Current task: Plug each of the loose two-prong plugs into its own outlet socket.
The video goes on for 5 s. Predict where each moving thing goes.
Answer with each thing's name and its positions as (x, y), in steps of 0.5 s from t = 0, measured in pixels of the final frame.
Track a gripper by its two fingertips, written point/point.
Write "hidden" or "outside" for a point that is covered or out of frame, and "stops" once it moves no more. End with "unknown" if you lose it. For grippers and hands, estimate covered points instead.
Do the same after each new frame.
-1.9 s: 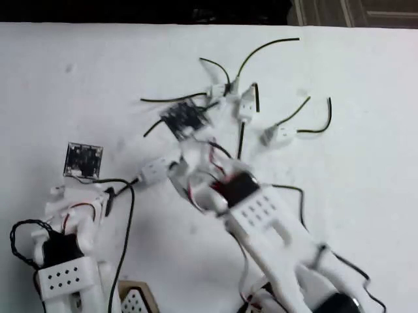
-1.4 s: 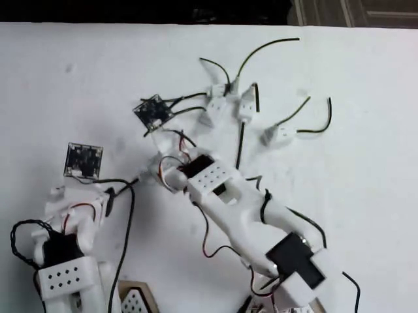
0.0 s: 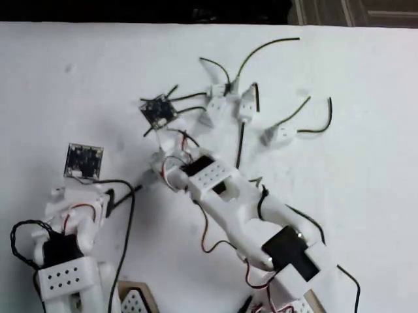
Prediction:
right gripper: (159, 172)/(167, 166) (157, 167)/(166, 161) (156, 164)/(165, 159) (162, 171)/(172, 164) (155, 162)/(167, 157) (157, 173)/(166, 167) (156, 174)/(165, 168) (160, 178)/(169, 171) (162, 180)/(170, 173) (163, 181)/(170, 173) (169, 173)/(176, 166)

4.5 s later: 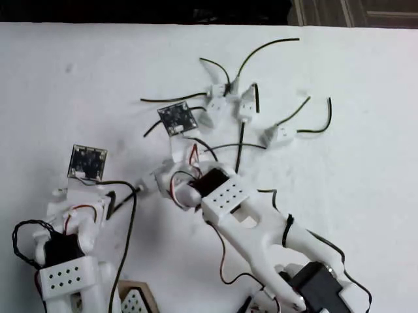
white two-prong plug with black cord: hidden hidden hidden hidden hidden hidden (167, 170) (162, 184) (168, 191) (171, 185) hidden
left gripper: (102, 213)/(108, 219) (102, 213)/(108, 219) (102, 213)/(108, 219) (102, 213)/(108, 219) (102, 213)/(108, 219) (97, 211)/(108, 215) (81, 194)/(112, 189) (95, 155)/(139, 149) (112, 156)/(157, 157) (99, 159)/(145, 156) (79, 189)/(116, 183)
right gripper: (163, 181)/(170, 173) (169, 173)/(176, 166) (171, 168)/(179, 161) (168, 167)/(176, 161) (165, 166)/(174, 160) (169, 166)/(178, 160) (160, 172)/(172, 163) (153, 184)/(162, 175) (154, 190)/(163, 181) (160, 185)/(169, 177) (163, 181)/(171, 174)

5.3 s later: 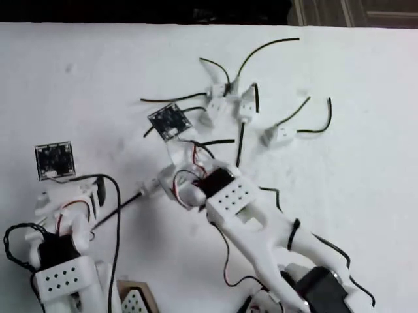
white outlet socket with black cord: (157, 185) (158, 186) (158, 189) (168, 183) (194, 162) (216, 145) stops
left gripper: (72, 211)/(102, 205) (73, 212)/(103, 206) (73, 212)/(103, 206) (73, 212)/(103, 206) (73, 212)/(103, 206) (76, 212)/(103, 207) (89, 212)/(106, 210) (102, 212)/(110, 213) (122, 210)/(128, 213) (128, 211)/(134, 214) (124, 211)/(130, 214)
right gripper: (163, 183)/(171, 175) (164, 183)/(171, 176) (163, 185)/(171, 178) (172, 178)/(180, 171) (198, 157)/(207, 151) (222, 144)/(231, 138) (233, 164)/(245, 159) (244, 185)/(258, 179) (254, 195)/(262, 192) (250, 213)/(257, 209) (250, 220)/(257, 216)

